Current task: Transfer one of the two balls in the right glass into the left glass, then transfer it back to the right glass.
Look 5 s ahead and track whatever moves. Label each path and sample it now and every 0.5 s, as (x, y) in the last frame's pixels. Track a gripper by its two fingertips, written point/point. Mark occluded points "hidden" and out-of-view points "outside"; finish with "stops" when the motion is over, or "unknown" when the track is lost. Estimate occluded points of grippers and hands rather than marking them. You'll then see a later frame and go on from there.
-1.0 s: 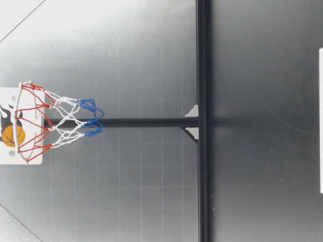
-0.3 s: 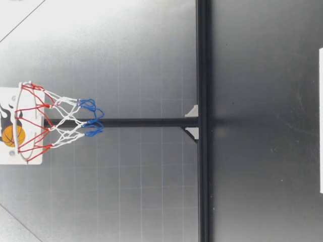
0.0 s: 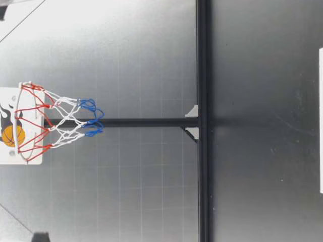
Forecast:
clear plastic glass: hidden (43, 235) (58, 207) (50, 150) (43, 134) stops
clear plastic glass: hidden (23, 18) (10, 65) (10, 103) (14, 113) (13, 120) (11, 123) stops
white ping-pong ball: hidden hidden (89, 208) (82, 144) (71, 128) stops
white ping-pong ball with logo: hidden (28, 20) (7, 69) hidden hidden hidden hidden hidden hidden hidden hidden
left gripper: (24, 241)/(41, 233) (26, 232)/(43, 213) (38, 166)/(52, 159) (26, 102)/(44, 106) (8, 84)/(28, 91) (6, 83)/(27, 90) (6, 85)/(26, 92) (8, 85)/(27, 93) stops
right gripper: (0, 10)/(0, 20) (0, 35)/(0, 38) outside (0, 129)/(8, 129) (0, 139)/(13, 137) (0, 145)/(13, 142) (0, 147)/(11, 144) (0, 148)/(10, 145) stops

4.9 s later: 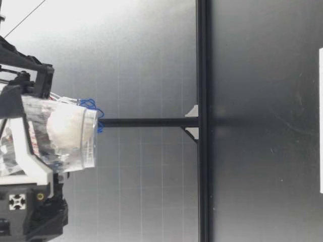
clear plastic glass: (42, 135) (38, 135) (34, 175) (17, 219) (10, 187) (8, 162) (8, 155) (9, 154) (9, 154) (9, 155) hidden
clear plastic glass: (11, 125) (14, 121) (21, 81) (39, 43) (39, 97) (46, 125) (47, 137) (48, 138) (49, 138) (53, 118) (64, 68)
white ping-pong ball: (70, 127) (65, 127) (52, 169) (12, 221) (4, 186) hidden hidden hidden hidden hidden hidden
white ping-pong ball with logo: hidden hidden (24, 81) (53, 46) (52, 102) (68, 120) (71, 140) (73, 137) (74, 133) (75, 129) hidden
white ping-pong ball: hidden hidden (28, 170) hidden hidden hidden hidden hidden hidden (37, 127) (51, 72)
left gripper: (12, 86)/(29, 94) (3, 87)/(24, 94) (2, 119)/(21, 120) outside (0, 158)/(1, 154) (0, 134)/(6, 133) (0, 126)/(8, 126) (0, 124)/(9, 124) (0, 125)/(9, 125) (0, 126)/(9, 126) outside
right gripper: (0, 150)/(10, 147) (0, 149)/(13, 146) (0, 110)/(5, 109) (0, 88)/(26, 87) (0, 153)/(22, 148) (0, 181)/(32, 175) (0, 190)/(34, 184) (0, 190)/(37, 183) (1, 190)/(39, 182) (9, 163)/(44, 160) (26, 98)/(51, 105)

